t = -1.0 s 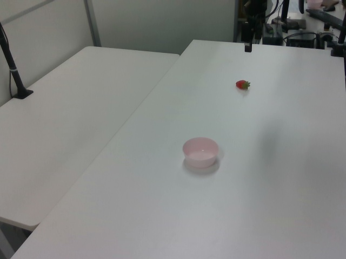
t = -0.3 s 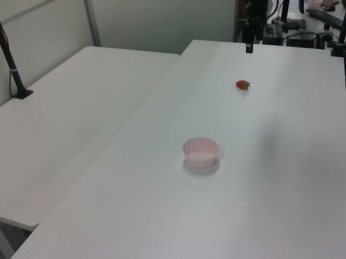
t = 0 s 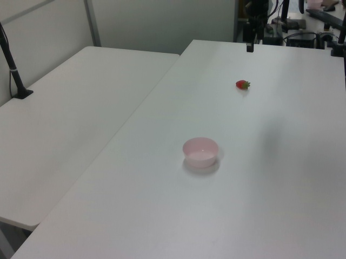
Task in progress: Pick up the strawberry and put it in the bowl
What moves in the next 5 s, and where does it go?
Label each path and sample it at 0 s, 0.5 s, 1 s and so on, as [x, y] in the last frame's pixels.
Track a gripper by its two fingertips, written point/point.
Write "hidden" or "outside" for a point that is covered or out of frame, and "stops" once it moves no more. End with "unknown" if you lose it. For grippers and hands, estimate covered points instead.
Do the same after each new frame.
red strawberry: [243, 85] [243, 85] [243, 85] [243, 85] [243, 85] [242, 85] [229, 83] [204, 102] [199, 126] [199, 146] [198, 155]
gripper: [260, 40]/[250, 52] [263, 37]/[252, 47] [262, 44]/[246, 52] [254, 65]/[237, 70] [249, 78]/[233, 83] [248, 84]/[237, 87] [231, 81]/[223, 85] [206, 103]/[199, 108] [201, 127]/[195, 134] [205, 131]/[194, 144] [223, 87]/[214, 102]

